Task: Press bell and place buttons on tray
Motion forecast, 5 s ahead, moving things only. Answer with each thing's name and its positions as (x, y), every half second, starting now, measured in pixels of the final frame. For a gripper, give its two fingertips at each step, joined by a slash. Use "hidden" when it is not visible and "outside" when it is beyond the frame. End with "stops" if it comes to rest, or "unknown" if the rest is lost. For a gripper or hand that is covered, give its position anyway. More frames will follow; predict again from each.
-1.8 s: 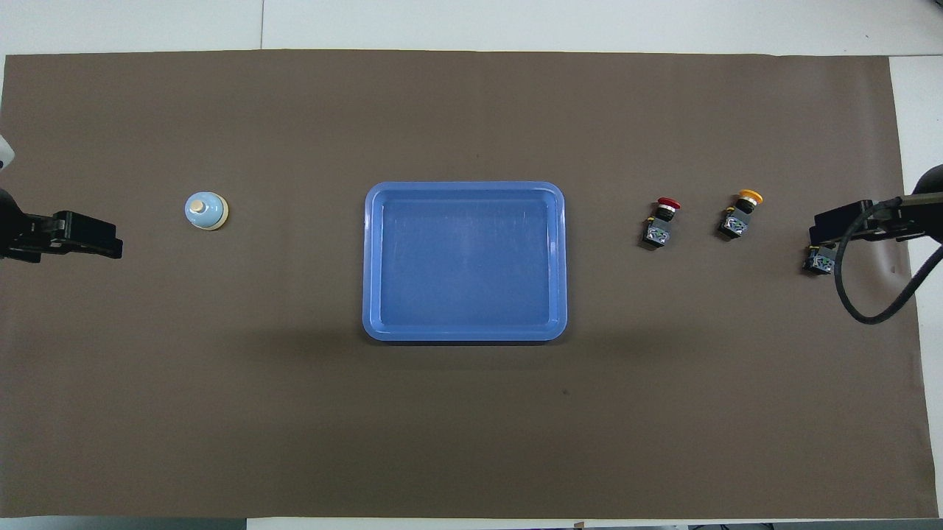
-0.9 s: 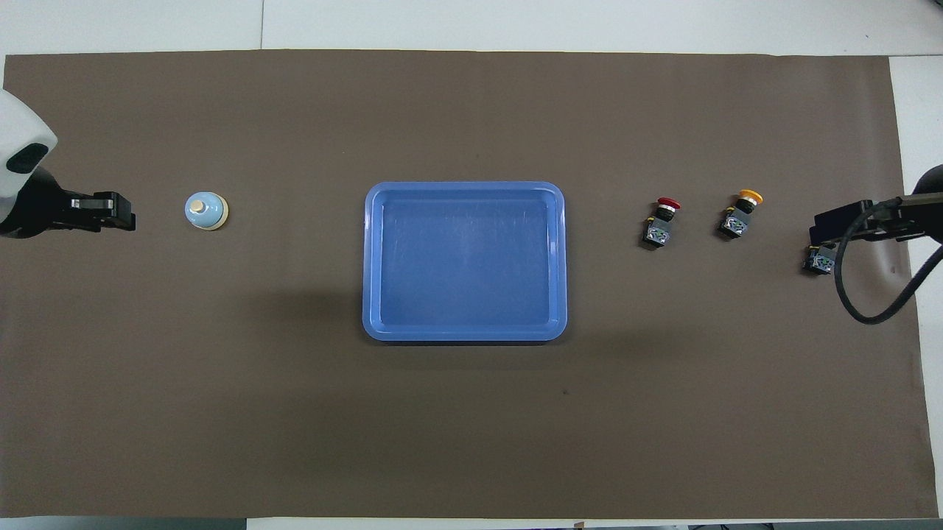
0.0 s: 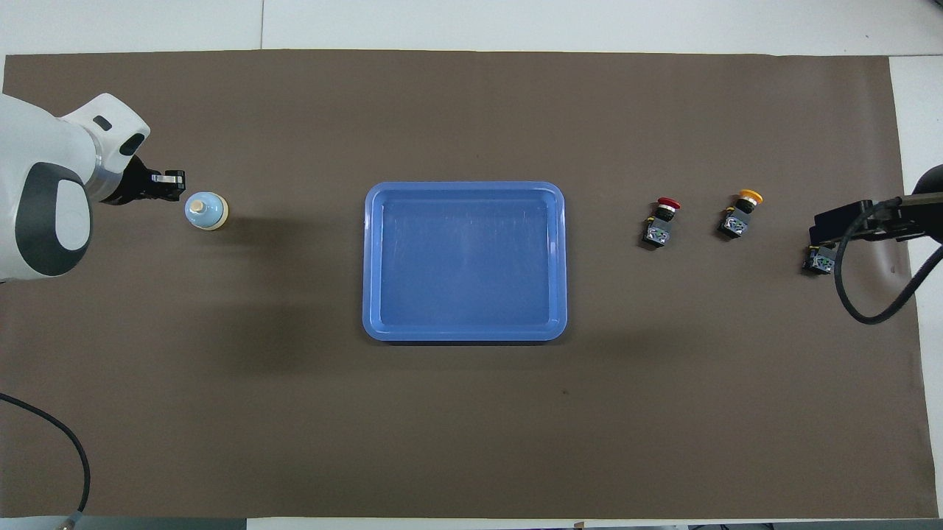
robot's left gripper: (170, 191)/(170, 191) (188, 202)/(187, 202) (188, 201)/(188, 201) (145, 201)/(110, 204) (99, 233)/(21, 240) (99, 240)/(20, 246) stops
robot's right gripper: (898, 230)/(818, 235) (898, 230)/(818, 235) (898, 230)/(818, 235) (898, 230)/(818, 235) (898, 230)/(818, 235) (900, 230)/(819, 235) (900, 231)/(819, 236) (882, 230)/(803, 233) (785, 234)/(715, 226) (711, 224)/(655, 210) (686, 220)/(636, 206)

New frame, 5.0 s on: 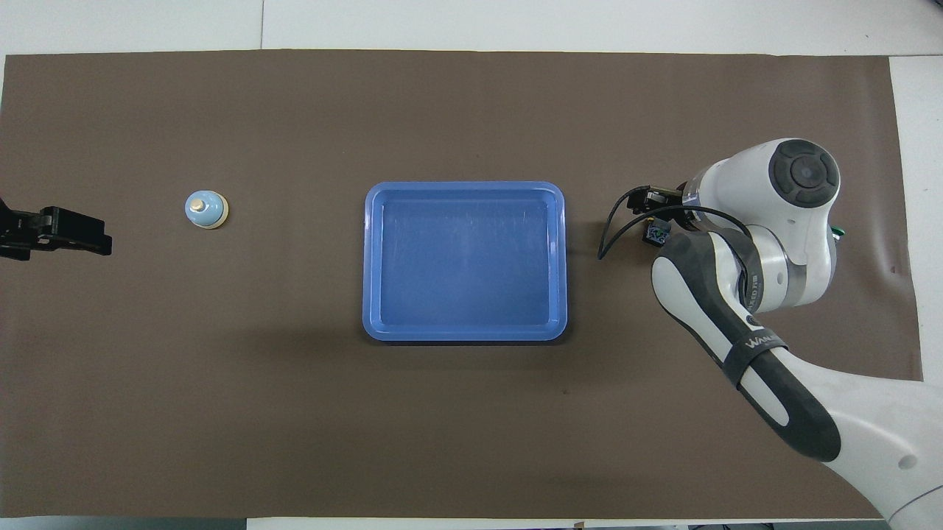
red push button: (662, 222) (662, 222) (662, 222) (660, 222) (654, 214) hidden (522, 262) (522, 269) (522, 276) stops
robot's right gripper: (686, 220)/(636, 207) (682, 221)/(633, 207) (681, 224)/(632, 212) (670, 225)/(640, 218) (666, 224)/(645, 220) (621, 210)/(597, 208) (539, 246)/(516, 248) (532, 269)/(511, 271) (529, 276)/(508, 279) (542, 276)/(490, 277) (646, 224)/(588, 208)

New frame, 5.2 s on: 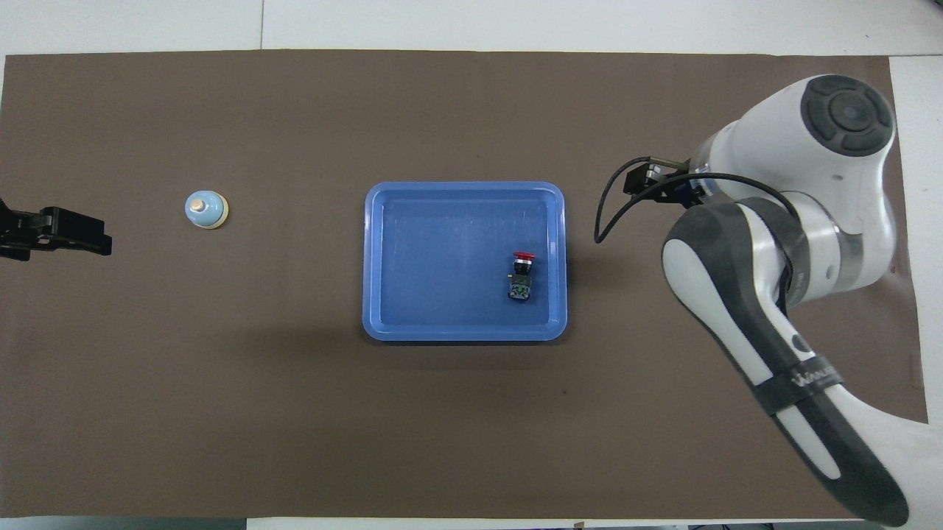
yellow push button: hidden (741, 213) (741, 213) (741, 213) (738, 212) (724, 206) (673, 181) hidden hidden hidden hidden
robot's right gripper: (697, 212)/(639, 196) (791, 221)/(736, 203) (769, 221)/(720, 204) (760, 228)/(712, 211) (744, 225)/(724, 217) (732, 216)/(710, 209) (642, 204)/(617, 198) (509, 258)/(485, 252) (477, 267)/(455, 261) (483, 278)/(461, 273) (480, 288)/(445, 278)

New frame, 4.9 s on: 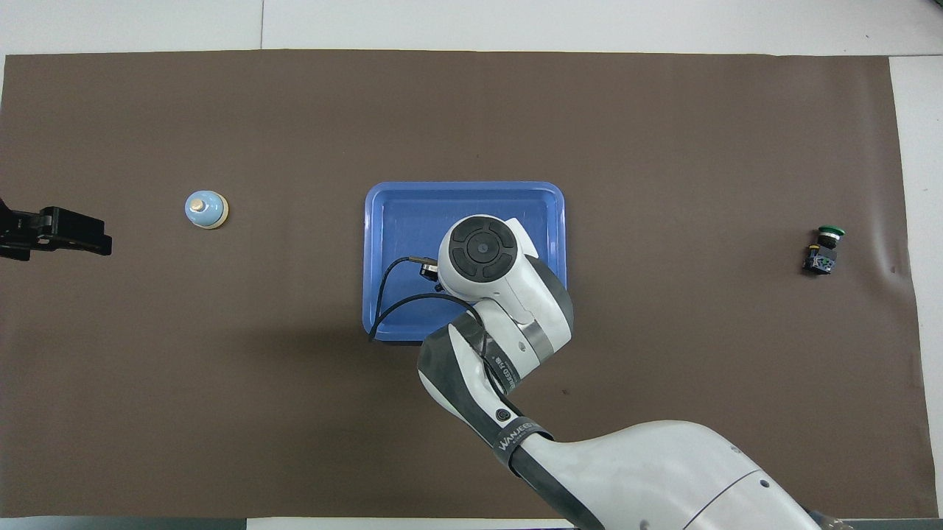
green push button: (825, 250) (825, 250) (825, 250) (825, 250) (825, 250) (825, 250) (825, 250) (825, 250) (823, 249) (799, 241) (672, 235)
robot's right gripper: (477, 286)/(449, 279) (496, 280)/(444, 263) (624, 218)/(568, 194) (795, 194)/(734, 178) (849, 228)/(792, 209) (870, 262)/(817, 240) (857, 268)/(806, 246) (855, 272)/(805, 251) (836, 267)/(813, 258) (827, 248)/(803, 241) (732, 214)/(706, 208)

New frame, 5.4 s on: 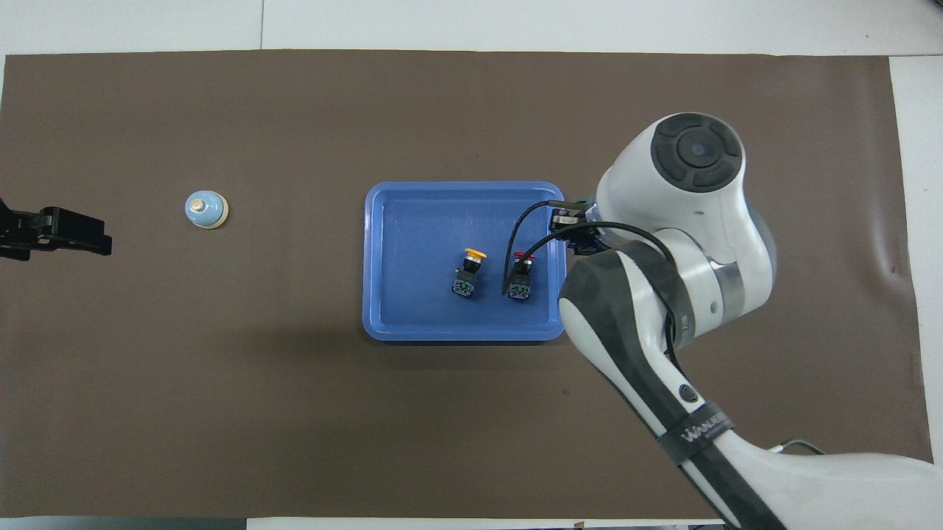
green push button: (575, 231) hidden hidden hidden hidden (410, 262) stops
robot's right gripper: (607, 243)/(581, 238) (476, 261)/(451, 256) (429, 268)/(405, 264) (421, 279)/(398, 275) (434, 275)/(393, 265) (492, 230)/(438, 205) (657, 185)/(591, 167) (799, 171)/(725, 172) (882, 222)/(796, 230) (895, 242)/(808, 248) (883, 240)/(801, 244)

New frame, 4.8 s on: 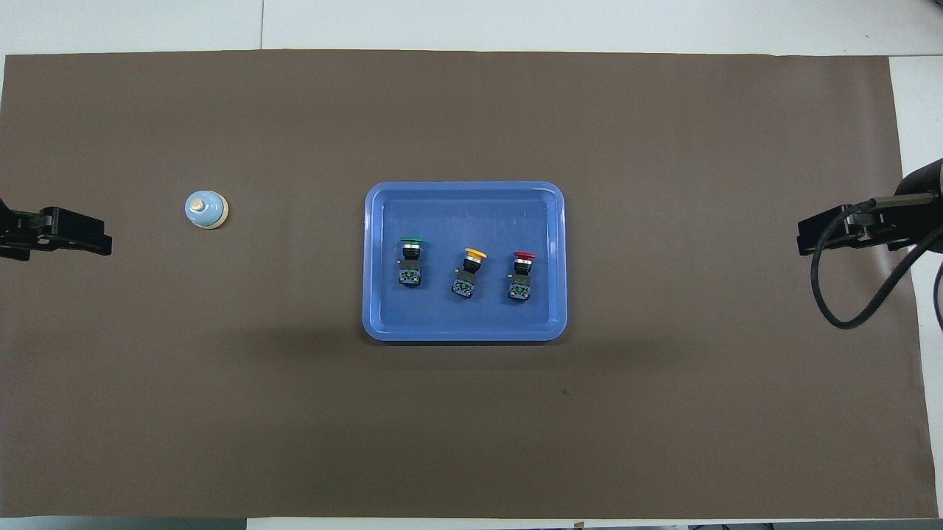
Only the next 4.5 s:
robot's left gripper: (97, 245)/(18, 251) (101, 245)/(22, 251) (99, 225)/(54, 228) (153, 193)/(152, 193) (170, 198)/(169, 198) (178, 202)/(178, 202) (190, 206)/(189, 206) (165, 203)/(163, 203) (103, 220)/(38, 226) (100, 236)/(21, 242)

